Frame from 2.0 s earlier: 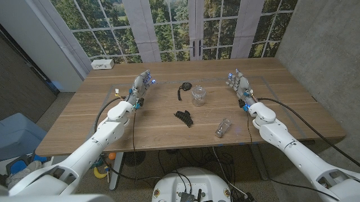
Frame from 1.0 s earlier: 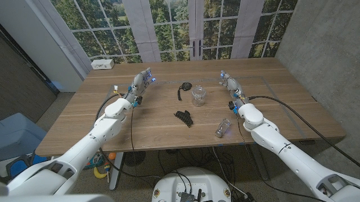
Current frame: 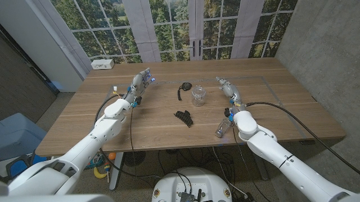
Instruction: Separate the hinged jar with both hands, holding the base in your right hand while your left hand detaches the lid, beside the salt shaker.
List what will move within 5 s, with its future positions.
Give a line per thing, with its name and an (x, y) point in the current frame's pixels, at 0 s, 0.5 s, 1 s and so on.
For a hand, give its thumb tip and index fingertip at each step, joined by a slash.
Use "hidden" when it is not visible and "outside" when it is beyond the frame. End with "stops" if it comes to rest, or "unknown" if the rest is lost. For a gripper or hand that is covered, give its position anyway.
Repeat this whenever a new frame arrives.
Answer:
right robot hand: (219, 88)/(217, 77) (209, 84)/(218, 82) (204, 88)/(216, 84) (200, 93)/(213, 87) (195, 95)/(211, 89) (191, 98)/(210, 91) (187, 99)/(208, 92) (184, 98)/(204, 92) (184, 98)/(204, 91) (185, 97)/(204, 90) (187, 96)/(204, 90)

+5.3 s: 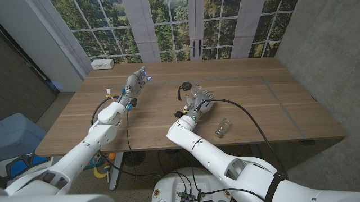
clear hinged jar: (198, 96) (199, 95) (200, 94) (200, 94) (203, 90) (206, 87) (207, 84) (208, 82) (206, 81) (204, 80) (201, 78)
left robot hand: (151, 77)/(144, 67) (151, 78)/(144, 67) (152, 78)/(145, 67) (152, 79)/(145, 67) (154, 78)/(148, 67) (156, 78)/(152, 67) (158, 75)/(156, 65) (161, 72)/(159, 63) (165, 73)/(162, 60) (169, 75)/(166, 58) (174, 77)/(171, 58)
right robot hand: (187, 95)/(204, 90) (189, 95)/(205, 89) (191, 95)/(206, 88) (193, 95)/(207, 87) (196, 92)/(210, 84) (200, 89)/(213, 81) (201, 85)/(214, 78) (201, 82)/(214, 76) (200, 80)/(213, 74) (198, 78)/(210, 73) (195, 76)/(207, 71)

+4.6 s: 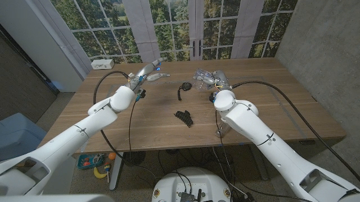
clear hinged jar: (203, 80) (200, 78) (198, 78) (196, 77) (194, 77) (193, 76) (192, 76) (192, 77) (193, 79) (195, 80) (196, 80)
left robot hand: (170, 75)/(167, 58) (175, 77)/(172, 58) (178, 77)/(175, 58) (182, 77)/(179, 59) (184, 77)/(183, 60) (184, 77)/(185, 62) (184, 78)/(187, 64) (184, 78)/(188, 65) (182, 79)/(190, 67) (179, 78)/(190, 69) (176, 73)/(184, 65)
right robot hand: (197, 77)/(210, 72) (195, 76)/(206, 71) (193, 76)/(204, 70) (192, 75)/(202, 70) (190, 75)/(201, 69) (189, 74)/(199, 68) (188, 75)/(198, 68) (187, 77)/(197, 69) (190, 79)/(197, 71) stops

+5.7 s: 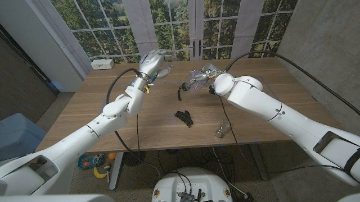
left robot hand: (173, 66)/(177, 58) (172, 72)/(173, 60) (174, 74)/(174, 62) (180, 72)/(179, 62) (185, 71)/(185, 62) (187, 70)/(188, 62) (188, 69)/(190, 63) (187, 69)/(190, 64) (186, 70)/(190, 65) (182, 69)/(186, 66) (179, 68)/(183, 66)
right robot hand: (192, 80)/(200, 71) (193, 75)/(201, 67) (193, 74)/(201, 66) (193, 73)/(200, 65) (192, 73)/(199, 65) (191, 73)/(199, 65) (191, 73)/(199, 65) (192, 74)/(199, 65) (192, 74)/(199, 66) (194, 77)/(201, 67) (196, 79)/(202, 68)

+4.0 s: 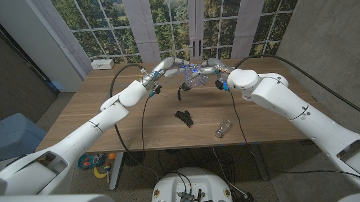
clear hinged jar: (196, 76) (201, 77) (204, 78) (203, 75) (201, 67) (201, 66) (201, 66) (202, 66) (204, 66) stops
left robot hand: (186, 70)/(190, 65) (182, 69)/(186, 66) (179, 68)/(183, 66) (177, 68)/(181, 67) (183, 73)/(184, 72) (190, 70)/(190, 64) (191, 68)/(194, 62) (193, 66)/(198, 61) (195, 65)/(200, 61) (195, 66)/(198, 61) (196, 65)/(196, 61)
right robot hand: (192, 74)/(199, 66) (194, 77)/(201, 67) (196, 79)/(202, 68) (194, 78)/(201, 66) (192, 75)/(201, 57) stops

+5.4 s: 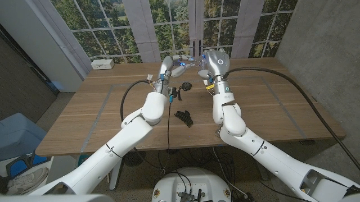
clear hinged jar: (207, 65) (208, 64) (207, 64) (205, 64) (204, 63) (203, 66) (204, 69) (205, 74) (206, 79) (208, 84) (209, 89)
left robot hand: (195, 65)/(195, 59) (192, 59)/(190, 56) (193, 58)/(179, 44) (187, 53)/(176, 38) (176, 48)/(174, 38) (168, 47)/(167, 38) (162, 47)/(161, 40) (157, 50)/(156, 41) (154, 52)/(153, 42) stops
right robot hand: (199, 72)/(203, 54) (200, 71)/(204, 53) (198, 72)/(203, 54) (197, 72)/(202, 55) (196, 72)/(201, 56) (197, 73)/(200, 59) (198, 76)/(201, 64) (200, 80)/(202, 68) (201, 84)/(203, 73) (202, 89)/(206, 79) (204, 93)/(208, 84)

